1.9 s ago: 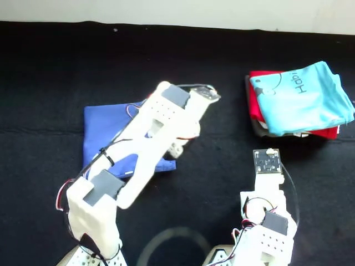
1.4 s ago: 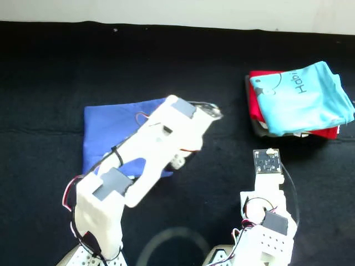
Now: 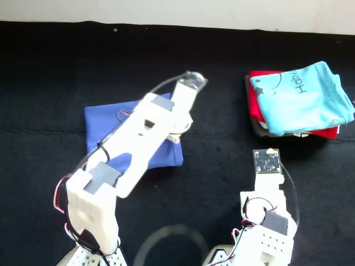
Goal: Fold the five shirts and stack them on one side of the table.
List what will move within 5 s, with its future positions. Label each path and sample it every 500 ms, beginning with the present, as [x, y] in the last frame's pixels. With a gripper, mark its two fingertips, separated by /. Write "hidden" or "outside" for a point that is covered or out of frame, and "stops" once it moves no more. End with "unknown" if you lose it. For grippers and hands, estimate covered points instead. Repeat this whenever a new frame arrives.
left gripper: [167, 129]/[161, 125] [156, 117]/[150, 114] [156, 104]/[149, 101] [148, 95]/[142, 93] [123, 82]/[116, 81] [101, 105]/[94, 105] [100, 142]/[93, 142] [86, 151]/[79, 152] [67, 152]/[61, 154] [70, 157]/[64, 159] [72, 160]/[67, 161]
right gripper: [258, 178]/[262, 178] [258, 178]/[262, 178] [258, 178]/[262, 178] [258, 179]/[263, 179] [258, 179]/[263, 179] [255, 164]/[259, 164] [257, 124]/[262, 124] [219, 109]/[229, 106] [170, 101]/[187, 96] [164, 112]/[181, 106] [162, 119]/[170, 115]

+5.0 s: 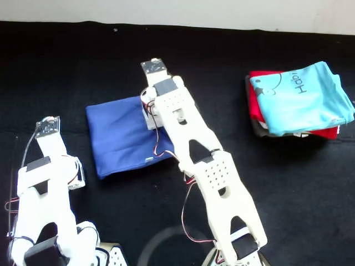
blue folded shirt: [137, 132] [161, 120] [211, 99] [267, 88] [292, 85] [294, 87] [296, 90] [298, 91] stops
right gripper: [162, 119]/[170, 115] [182, 100]/[187, 98] [223, 75]/[228, 73] [280, 65]/[285, 63] [308, 62]/[313, 60] [316, 63]/[321, 63] [324, 65]/[330, 65] [320, 74]/[326, 75] [336, 84]/[341, 85] [341, 77]/[353, 80] [314, 75]/[328, 76]

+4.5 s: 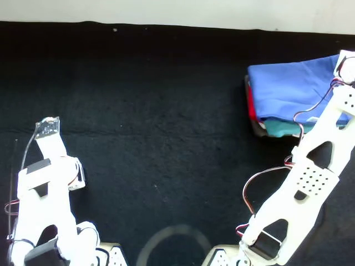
left gripper: [72, 161]/[67, 162] [72, 161]/[67, 162] [72, 161]/[67, 162] [72, 161]/[67, 162] [72, 161]/[67, 162] [72, 161]/[67, 162] [67, 161]/[61, 162] [74, 171]/[69, 172] [95, 173]/[90, 173] [98, 174]/[94, 174] [100, 175]/[95, 174]
right gripper: [341, 77]/[353, 80] [314, 75]/[328, 76] [288, 74]/[302, 73] [267, 81]/[282, 78] [270, 109]/[281, 106] [288, 104]/[296, 103] [265, 145]/[270, 144] [252, 173]/[257, 173] [253, 177]/[257, 178] stops

